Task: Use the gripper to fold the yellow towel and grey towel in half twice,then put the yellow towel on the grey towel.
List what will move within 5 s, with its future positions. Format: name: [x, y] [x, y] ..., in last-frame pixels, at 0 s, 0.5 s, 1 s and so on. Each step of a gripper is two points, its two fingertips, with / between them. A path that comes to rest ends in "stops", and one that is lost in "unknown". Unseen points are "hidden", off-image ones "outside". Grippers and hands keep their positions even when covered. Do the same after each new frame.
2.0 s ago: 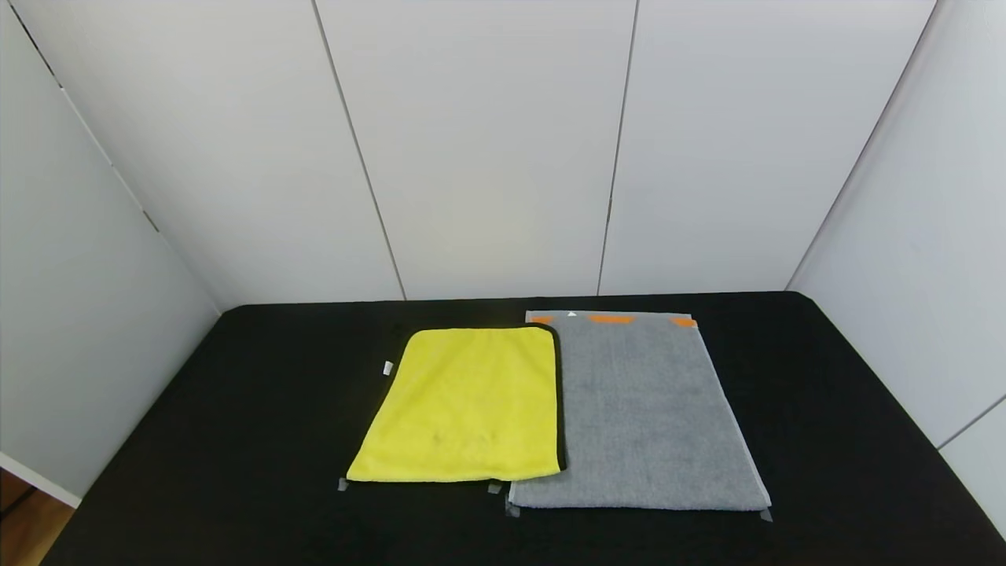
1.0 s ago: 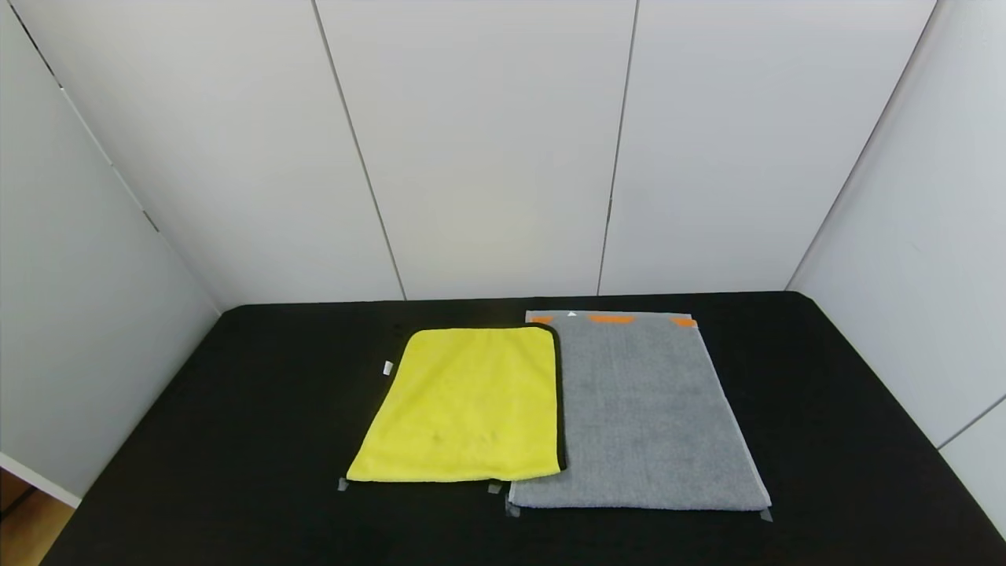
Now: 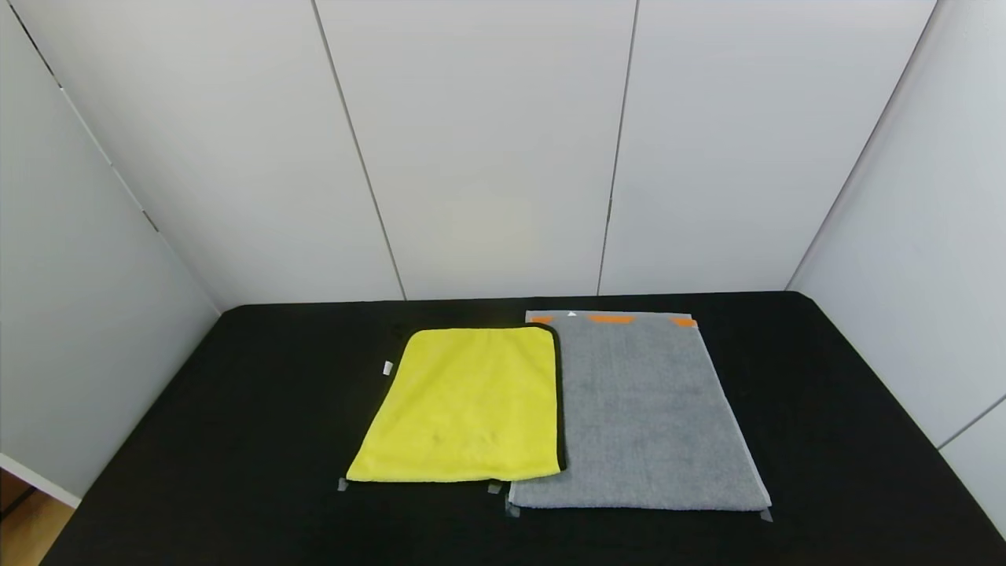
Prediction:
robot's left gripper: outside outside outside/[108, 552] [99, 466]/[199, 517] [170, 457]/[255, 516] [219, 455]/[295, 513] [250, 455]/[322, 509] [260, 451]/[332, 501] [259, 446]/[332, 492] [265, 443]/[337, 483] [276, 436]/[344, 474]
robot's right gripper: outside outside outside [933, 440]/outside [853, 470]/[922, 428] [797, 494]/[859, 444] [742, 496]/[799, 440] [710, 497]/[765, 440] [689, 490]/[745, 432] [641, 490]/[698, 430] [617, 491]/[672, 432]

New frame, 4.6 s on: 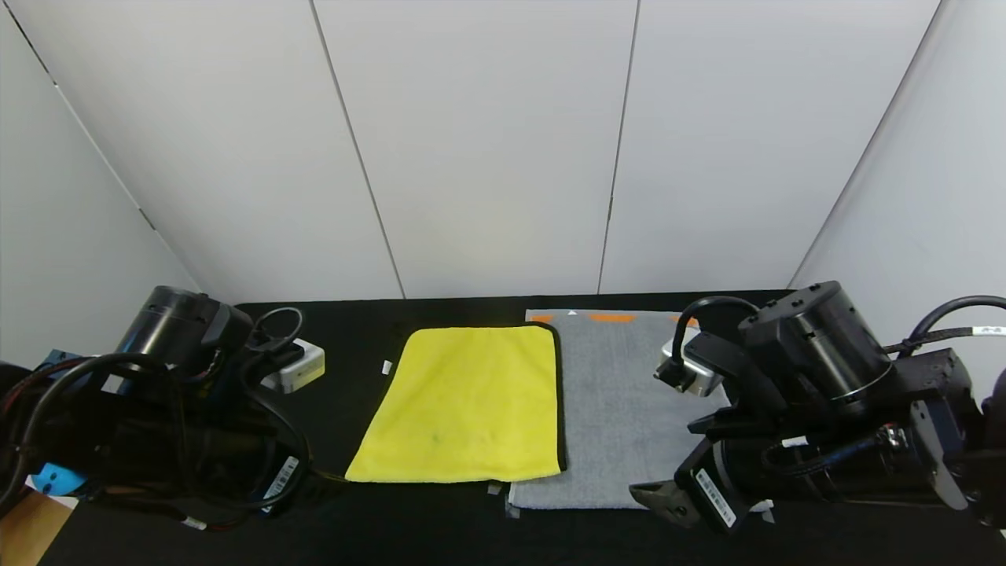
robot's left gripper: [267, 442]/[337, 483] [280, 434]/[347, 473] [293, 439]/[356, 475] [305, 444]/[366, 478] [321, 447]/[379, 480] [331, 442]/[384, 474] [333, 448]/[384, 482] [343, 460]/[373, 480] [357, 470]/[360, 473] stops
robot's right gripper: [638, 490]/[694, 431] [613, 489]/[668, 431] [586, 493]/[640, 434] [565, 494]/[618, 436] [548, 487]/[600, 433] [541, 482]/[592, 431] [535, 480]/[586, 431] [536, 482]/[586, 432] [534, 481]/[585, 432] [536, 484]/[588, 436] [541, 485]/[585, 444]

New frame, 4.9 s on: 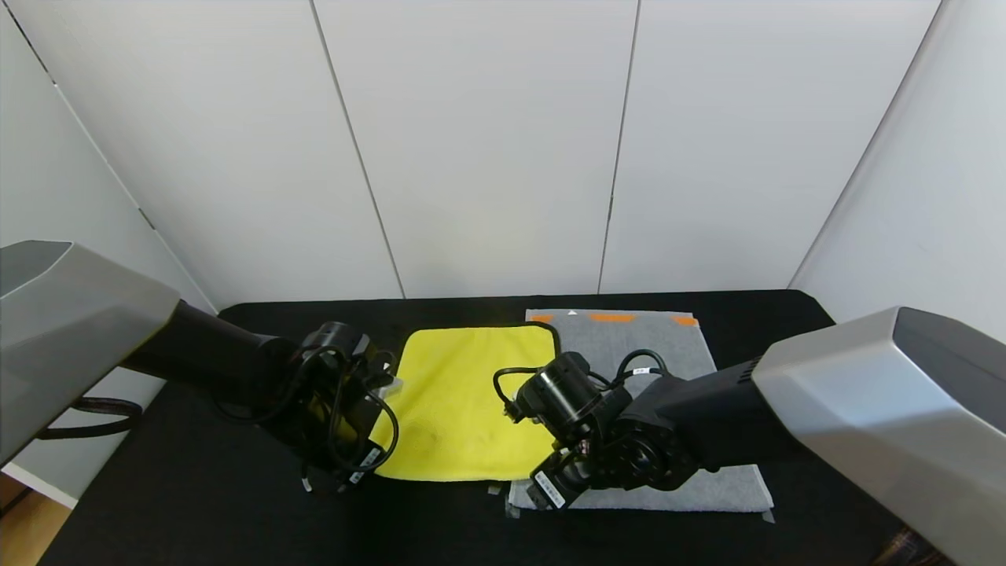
yellow towel: [467, 407] [467, 406] [467, 406] [466, 411] [464, 427] [462, 436] [465, 421] [470, 405] [473, 401] stops
robot's left gripper: [358, 470]/[361, 472] [358, 469]/[361, 472] [358, 469]/[362, 472] [353, 470]/[357, 473] [341, 484]/[344, 487] [327, 497]/[331, 500] [338, 452]/[342, 454] [349, 415]/[354, 417] [358, 402]/[362, 403] [374, 386]/[377, 387] [386, 379]/[390, 380]
robot's right gripper: [538, 487]/[587, 441] [552, 472]/[567, 458] [555, 465]/[559, 462] [553, 465]/[557, 462] [561, 493]/[565, 489] [563, 508]/[567, 504] [559, 475]/[564, 471] [561, 425]/[566, 423] [567, 395]/[571, 393] [564, 389]/[568, 387] [559, 380]/[563, 379]

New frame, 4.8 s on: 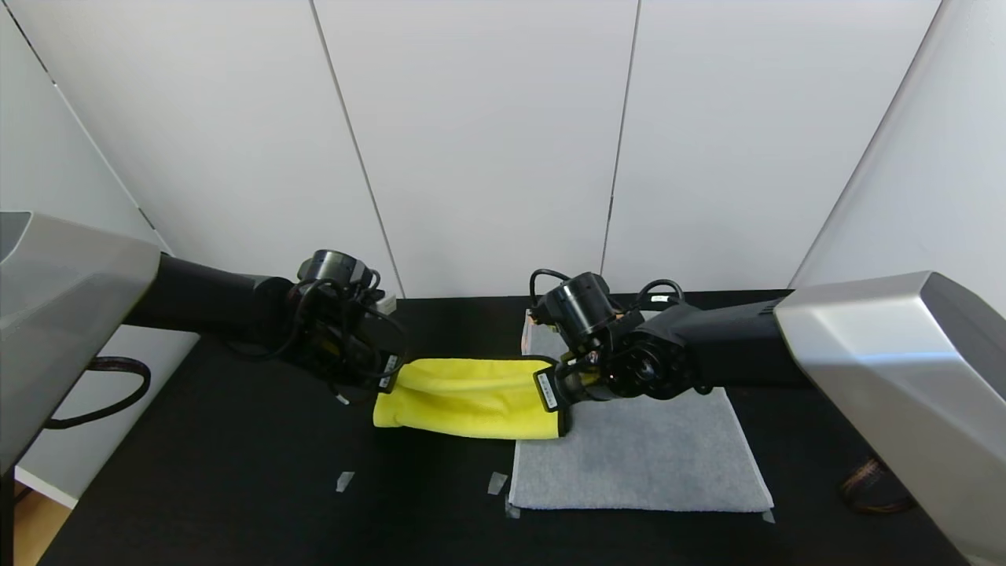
robot's left gripper: [383, 381]/[386, 382] [389, 377]/[392, 377] [380, 367]/[410, 372] [367, 366]/[414, 373] [357, 373]/[409, 379] [362, 383]/[414, 387] [362, 380]/[415, 384] [362, 381]/[415, 385] [370, 389]/[422, 392] [371, 393]/[422, 395] [390, 391]/[411, 392]
robot's right gripper: [560, 383]/[564, 382] [562, 379]/[566, 378] [550, 382]/[581, 371] [540, 385]/[586, 369] [538, 392]/[592, 373] [544, 398]/[601, 379] [585, 375]/[639, 363] [592, 367]/[646, 356] [604, 366]/[657, 357] stops

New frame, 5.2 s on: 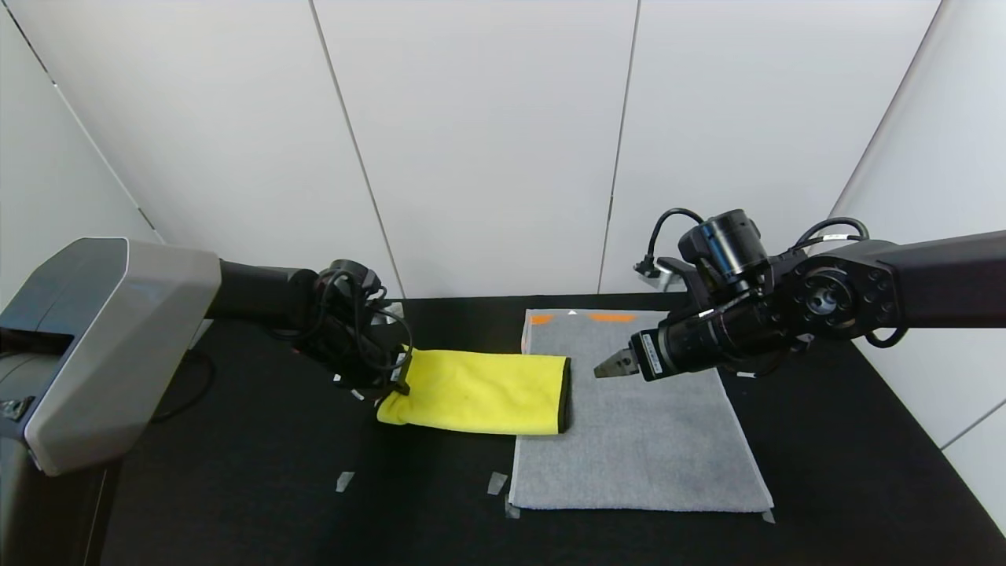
yellow towel: [475, 392] [475, 392] [452, 389] [424, 385] [401, 381] [398, 380] [406, 383] [416, 388] [425, 392] [429, 395] [430, 398]
robot's left gripper: [399, 392]/[402, 392] [399, 390]/[402, 391] [367, 376]/[370, 377] [342, 367]/[345, 368] [314, 360]/[317, 360] [320, 359]/[323, 360] [350, 349]/[354, 351] [382, 354]/[385, 355] [410, 368]/[413, 370] [429, 380]/[432, 382] [447, 397]/[451, 400]

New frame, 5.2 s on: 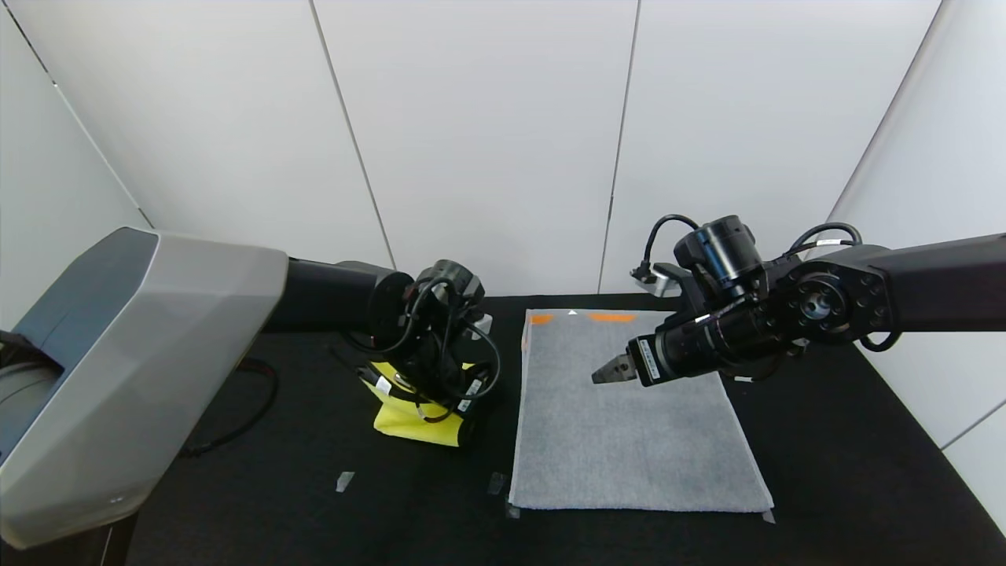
robot's left gripper: [443, 396]/[462, 406] [435, 390]/[477, 412] [431, 364]/[485, 391] [407, 354]/[469, 380] [367, 368]/[433, 391] [343, 381]/[410, 402] [344, 397]/[408, 413] [354, 394]/[414, 407] [369, 386]/[427, 398] [403, 373]/[457, 384] [429, 377]/[483, 389]

